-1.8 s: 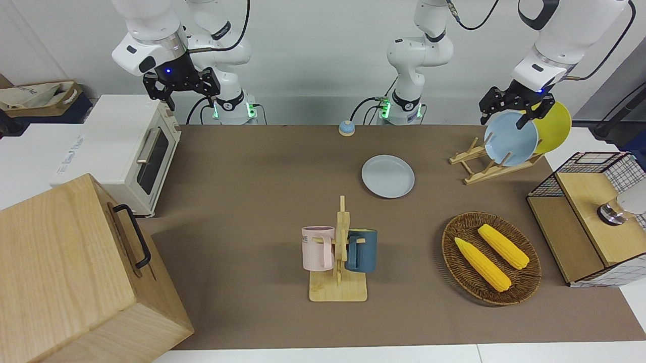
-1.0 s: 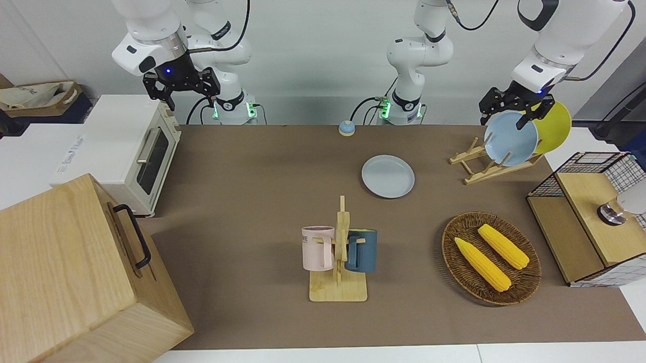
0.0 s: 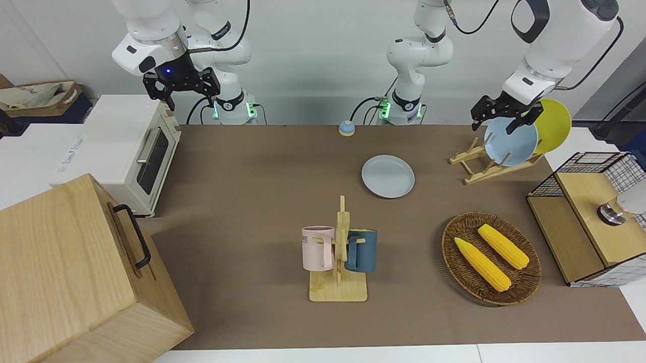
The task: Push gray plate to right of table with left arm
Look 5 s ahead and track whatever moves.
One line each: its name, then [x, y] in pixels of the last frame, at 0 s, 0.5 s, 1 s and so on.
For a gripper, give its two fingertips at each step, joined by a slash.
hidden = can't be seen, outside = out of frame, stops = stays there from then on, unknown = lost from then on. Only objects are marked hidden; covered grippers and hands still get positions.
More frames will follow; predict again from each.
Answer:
gray plate: [388, 176] [388, 176] [388, 176] [388, 176] [388, 176] [388, 176] [388, 176] [388, 176] [388, 176] [385, 176] [362, 176]
right gripper: [474, 130]/[509, 134] [465, 138]/[497, 141] [445, 150]/[475, 152] [424, 162]/[453, 165] [407, 172]/[434, 174] [402, 174]/[427, 175] [400, 175]/[423, 177] [403, 176]/[418, 178] [409, 177]/[412, 177] [406, 177]/[409, 177] [383, 176]/[386, 176]

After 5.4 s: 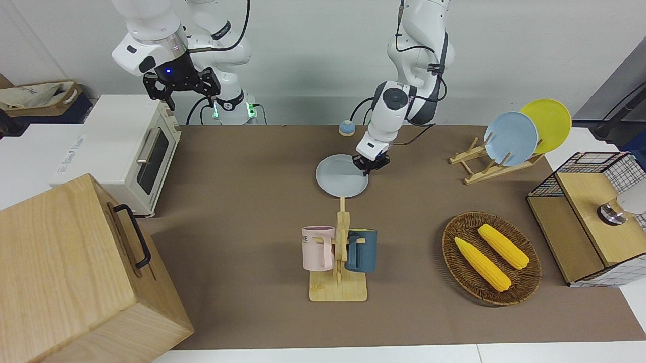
gray plate: [342, 175] [318, 177] [301, 179] [284, 180] [274, 180] [272, 180] stops
right gripper: [363, 175]/[366, 175] [340, 176]/[343, 176] [322, 177]/[325, 177] [306, 177]/[309, 177] [295, 178]/[301, 177] [289, 178]/[300, 177] [290, 175]/[306, 173] [295, 170]/[319, 166] [306, 165]/[334, 161] [329, 159]/[358, 156] [371, 146]/[402, 145]

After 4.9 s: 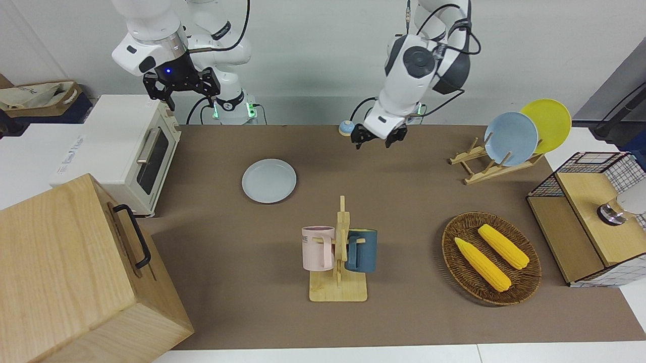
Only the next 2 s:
right gripper: [357, 149]/[388, 147] [410, 138]/[442, 138] [440, 131]/[472, 133] [457, 125]/[491, 128] [469, 122]/[504, 125]

